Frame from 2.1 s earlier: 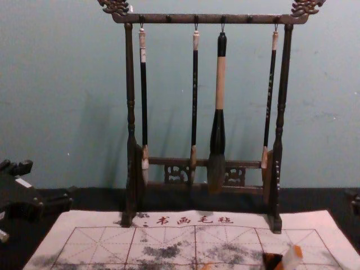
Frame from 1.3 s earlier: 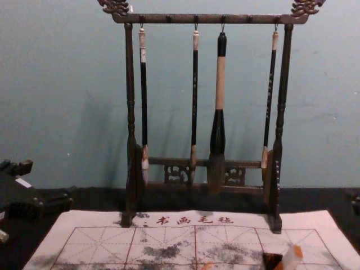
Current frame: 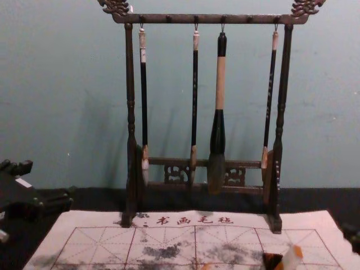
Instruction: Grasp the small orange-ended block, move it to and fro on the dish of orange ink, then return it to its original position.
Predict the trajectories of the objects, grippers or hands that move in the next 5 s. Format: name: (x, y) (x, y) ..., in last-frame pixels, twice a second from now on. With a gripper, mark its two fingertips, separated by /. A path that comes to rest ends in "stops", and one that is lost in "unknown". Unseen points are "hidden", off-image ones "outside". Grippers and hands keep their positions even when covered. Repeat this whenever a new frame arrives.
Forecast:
orange ink block with white wrap: (286, 264) (286, 264) (286, 264) (286, 264) (286, 264) (286, 264) (287, 263) (286, 256) (280, 228) (273, 201) (234, 216)
right gripper: (344, 232)/(359, 222) (354, 258)/(359, 250) (271, 267)/(323, 250) (267, 262)/(318, 247) (274, 261)/(313, 248) (286, 259)/(305, 250) (291, 257)/(303, 250) (290, 248)/(301, 242) (286, 219)/(296, 212) (282, 190)/(291, 182) (241, 203)/(250, 194)

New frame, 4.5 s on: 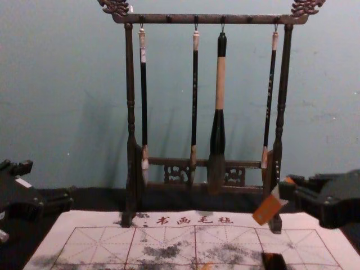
orange ink block with white wrap: (273, 201) (234, 216) (207, 234) (200, 257) (204, 261) (209, 259) (215, 264) (220, 268) (213, 269) (202, 269) (191, 269)
right gripper: (282, 190)/(291, 182) (241, 203)/(250, 194) (212, 221)/(219, 210) (200, 246)/(204, 232) (205, 249)/(208, 235) (209, 249)/(213, 235) (215, 255)/(218, 241) (221, 262)/(223, 247) (211, 269)/(213, 258) (201, 269)/(202, 259) (190, 263)/(193, 249)

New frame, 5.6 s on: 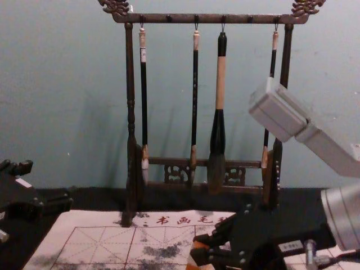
orange ink block with white wrap: (195, 265) (203, 266) (212, 267) (214, 269) (204, 269) (195, 269) (190, 268) (202, 264) (210, 266) (217, 269) (211, 269)
right gripper: (195, 256)/(197, 241) (204, 258)/(207, 243) (214, 260)/(216, 244) (214, 267)/(216, 253) (203, 269)/(204, 259) (193, 266)/(195, 254) (188, 261)/(192, 246) (202, 255)/(204, 240) (210, 259)/(212, 244) (217, 266)/(219, 252) (209, 269)/(211, 259)

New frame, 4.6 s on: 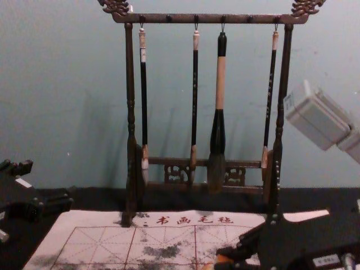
orange ink block with white wrap: (218, 269) (209, 269) (195, 269) (197, 268) (200, 266) (204, 256) (210, 233) (233, 204) (274, 187) (290, 206) (289, 227)
right gripper: (218, 268)/(220, 253) (206, 269)/(208, 260) (191, 269)/(193, 258) (195, 264)/(198, 251) (199, 259)/(202, 245) (205, 246)/(209, 232) (214, 222)/(220, 209) (239, 191)/(247, 180) (280, 173)/(289, 162) (296, 191)/(305, 181) (294, 211)/(303, 201)

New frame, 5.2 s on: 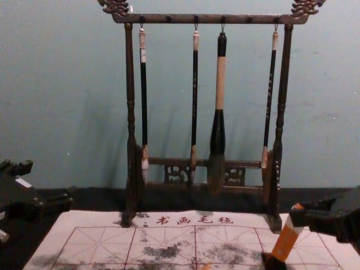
orange ink block with white wrap: (288, 233) (284, 237) (286, 239) (286, 244) (284, 250) (280, 257) (281, 260) (282, 262) (282, 264) stops
right gripper: (293, 217)/(302, 208) (288, 223)/(297, 213) (289, 224)/(298, 214) (290, 229)/(299, 218) (287, 236)/(295, 226) (282, 243)/(290, 233) (282, 247)/(290, 237) (276, 250)/(292, 237) (272, 247)/(296, 231) (280, 221)/(311, 200) (288, 195)/(325, 170)

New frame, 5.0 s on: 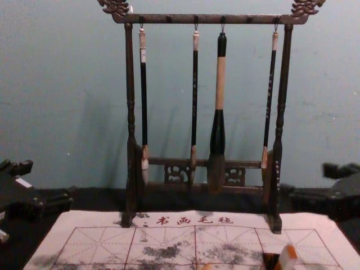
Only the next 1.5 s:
right gripper: (288, 195)/(325, 170) (300, 204)/(337, 182) (311, 213)/(348, 194) (323, 222)/(359, 205)

